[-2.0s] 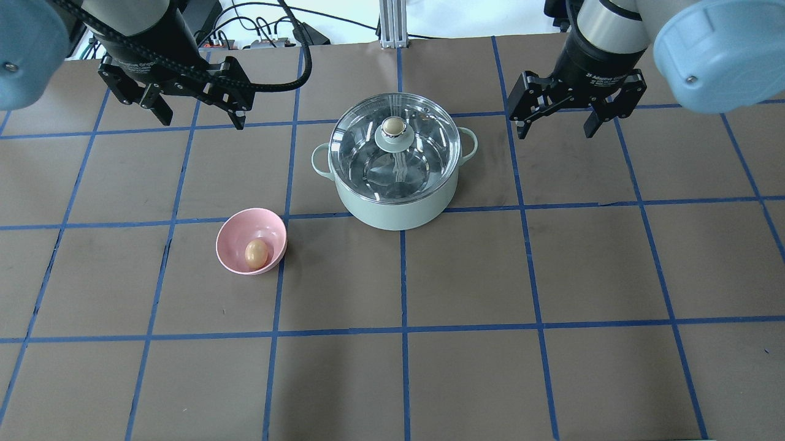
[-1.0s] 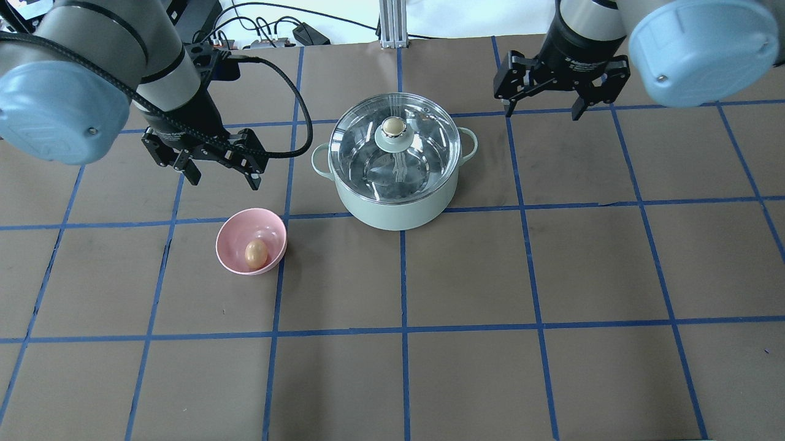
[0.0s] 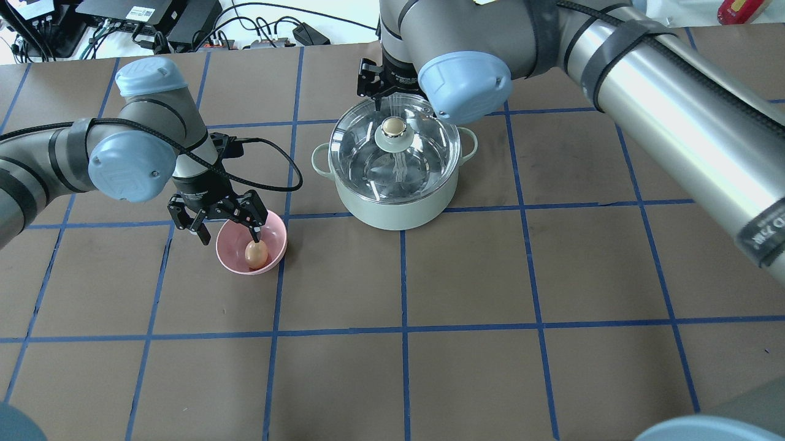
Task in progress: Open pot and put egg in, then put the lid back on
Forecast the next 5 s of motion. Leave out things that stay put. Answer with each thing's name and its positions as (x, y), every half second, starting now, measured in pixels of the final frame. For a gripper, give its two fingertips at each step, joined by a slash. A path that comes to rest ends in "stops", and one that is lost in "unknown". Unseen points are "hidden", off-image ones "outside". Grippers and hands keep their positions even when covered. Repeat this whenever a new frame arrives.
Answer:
brown egg: (256, 254) (256, 254) (256, 254) (256, 254) (256, 254) (255, 254) (250, 241) (282, 209) (330, 172) (378, 135) (395, 149)
glass pot lid with knob: (395, 147) (395, 147) (395, 147) (395, 147) (395, 147) (395, 147) (399, 140) (452, 131) (525, 121) (597, 112) (611, 118)
robot's left gripper: (211, 241)/(256, 239) (221, 242)/(265, 239) (227, 241)/(270, 237) (232, 245)/(274, 241) (236, 249)/(275, 245) (245, 251)/(269, 249) (244, 243)/(265, 241) (237, 204)/(260, 202) (282, 148)/(306, 147) (362, 126)/(385, 125) (384, 144)/(406, 144)
robot's right gripper: (381, 108)/(433, 115) (370, 122)/(419, 127) (372, 130)/(418, 133) (374, 132)/(418, 136) (379, 135)/(414, 137) (383, 137)/(409, 139) (384, 131)/(410, 133) (429, 99)/(459, 101) (542, 80)/(576, 80) (592, 90)/(627, 89) (601, 102)/(636, 100)

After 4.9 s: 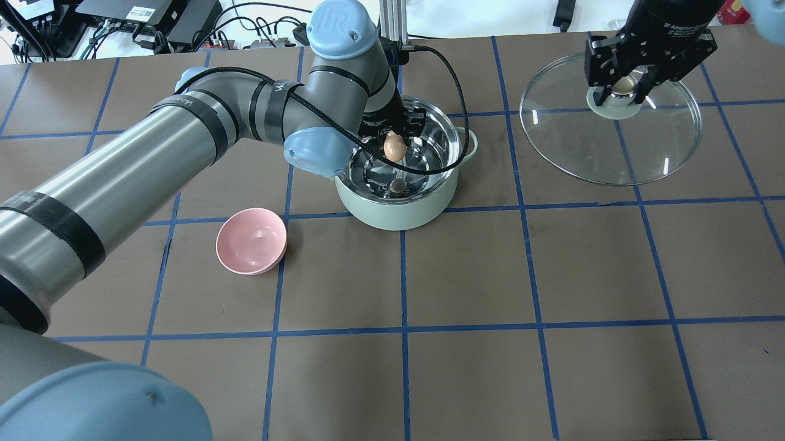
brown egg: (395, 147) (395, 159) (395, 163) (396, 164) (401, 163) (400, 165) (396, 166) stops
glass pot lid with knob: (611, 118) (613, 120) (613, 119) (609, 118) (609, 118) (610, 121) (575, 120) (500, 122) (429, 133) (394, 141) (389, 147)
robot's left gripper: (384, 140)/(406, 140) (385, 153)/(406, 153) (385, 158)/(406, 159) (385, 159)/(407, 159) (375, 145)/(417, 146) (361, 132)/(411, 132) (321, 153)/(382, 155) (275, 168)/(341, 171) (204, 141)/(268, 144) (191, 139)/(255, 142) (191, 139)/(255, 141)
robot's right gripper: (600, 101)/(634, 99) (602, 103)/(637, 101) (601, 102)/(636, 99) (598, 101)/(632, 99) (598, 104)/(632, 102) (599, 105)/(634, 103) (580, 103)/(614, 103) (475, 107)/(507, 110) (414, 118)/(443, 124) (378, 126)/(405, 133) (378, 133)/(404, 139)

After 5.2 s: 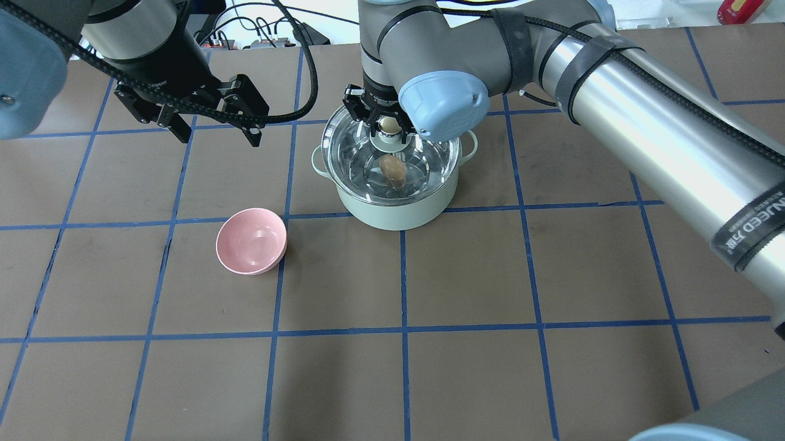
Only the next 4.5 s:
brown egg: (392, 168) (395, 163) (394, 165) (393, 167) (396, 164) (399, 162) (401, 158) (405, 153) (414, 147) (420, 141)
robot's right gripper: (379, 135)/(405, 140) (384, 136)/(410, 141) (384, 135)/(410, 141) (382, 133)/(408, 138) (383, 133)/(409, 138) (385, 135)/(411, 140) (388, 134)/(412, 140) (378, 126)/(423, 137) (392, 120)/(447, 131) (482, 111)/(547, 113)

